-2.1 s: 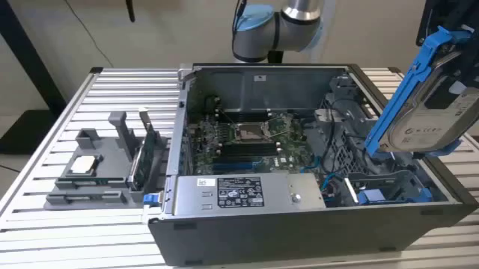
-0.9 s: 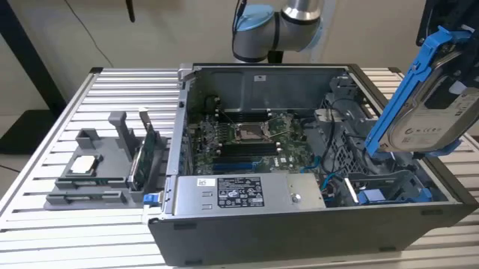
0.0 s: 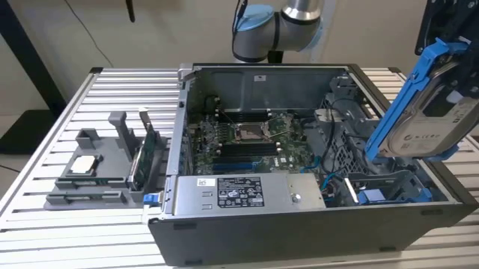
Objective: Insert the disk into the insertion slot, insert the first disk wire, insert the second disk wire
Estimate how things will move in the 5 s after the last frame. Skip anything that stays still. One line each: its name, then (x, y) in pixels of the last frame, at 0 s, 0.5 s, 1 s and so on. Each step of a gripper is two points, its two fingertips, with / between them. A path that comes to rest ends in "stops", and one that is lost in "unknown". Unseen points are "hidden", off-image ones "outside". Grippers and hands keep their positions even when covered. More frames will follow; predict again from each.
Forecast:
hard disk in blue caddy: (439, 108) (435, 114) (431, 119) (427, 123) (425, 126) (423, 129) (420, 132) (419, 133) (418, 134) (417, 137) (415, 139)
gripper: (419, 100)/(431, 113) (415, 106)/(427, 119) (412, 111)/(422, 124) (409, 115)/(420, 127) (407, 117)/(417, 130) (405, 120)/(415, 133) (403, 123)/(412, 136) (402, 124)/(411, 137) (402, 125)/(411, 137) (400, 127)/(409, 140) (399, 129)/(407, 142)

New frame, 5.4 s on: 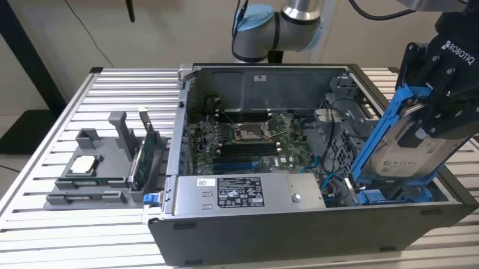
hard disk in blue caddy: (414, 140) (412, 143) (410, 145) (409, 146) (408, 147) (407, 149) (406, 151) (405, 153) (404, 155) (402, 158) (400, 161)
gripper: (397, 131)/(406, 144) (396, 134)/(404, 146) (395, 136)/(403, 148) (394, 137)/(402, 150) (393, 138)/(401, 150) (392, 138)/(400, 150) (394, 139)/(401, 151) (395, 141)/(402, 154) (393, 145)/(400, 157) (390, 148)/(397, 161) (387, 152)/(394, 165)

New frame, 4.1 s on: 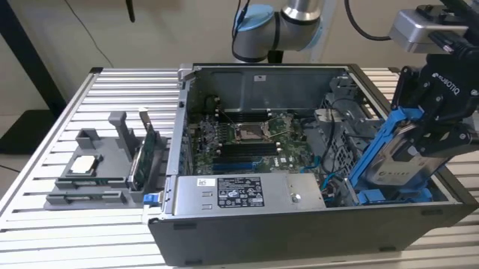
hard disk in blue caddy: (404, 155) (402, 158) (399, 161) (397, 164) (394, 167) stops
gripper: (392, 145)/(400, 158) (390, 149)/(397, 162) (387, 153)/(394, 166) (384, 157)/(391, 169) (384, 157)/(391, 170) (384, 154)/(393, 171) (384, 153)/(393, 170) (384, 150)/(396, 171) (383, 148)/(396, 172) (383, 145)/(399, 174) (383, 144)/(399, 173)

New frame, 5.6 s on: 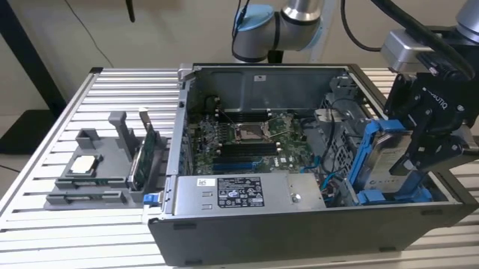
gripper: (384, 146)/(398, 172) (383, 145)/(399, 173) (384, 147)/(397, 171) (386, 152)/(394, 167) (387, 153)/(394, 166) (392, 153)/(398, 165) (390, 152)/(397, 164) (390, 150)/(397, 162) (396, 150)/(403, 161) stops

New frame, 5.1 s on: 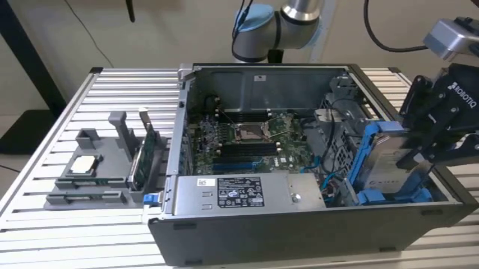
hard disk in blue caddy: (394, 165) (394, 164) (394, 164) (394, 163) (394, 162) (396, 160) (399, 155) (403, 151) (404, 151) (405, 153) (405, 156)
gripper: (394, 150)/(402, 164) (393, 146)/(402, 163) (393, 146)/(401, 160) (393, 146)/(400, 159) (394, 146)/(401, 159) (398, 141)/(405, 154) (402, 136)/(409, 149) (408, 133)/(416, 146) (405, 132)/(413, 144) (407, 134)/(416, 147) (408, 137)/(417, 150)

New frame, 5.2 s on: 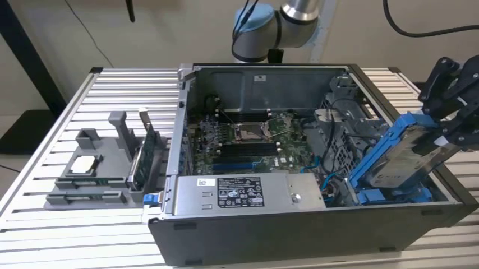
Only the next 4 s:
hard disk in blue caddy: (406, 157) (398, 166) (390, 176) (383, 185) (375, 194) stops
gripper: (408, 136)/(418, 150) (406, 132)/(419, 150) (401, 131)/(413, 149) (398, 131)/(410, 149) (394, 130)/(405, 147) (394, 131)/(406, 148) (392, 132)/(403, 149) (387, 130)/(397, 146) (384, 127)/(393, 143)

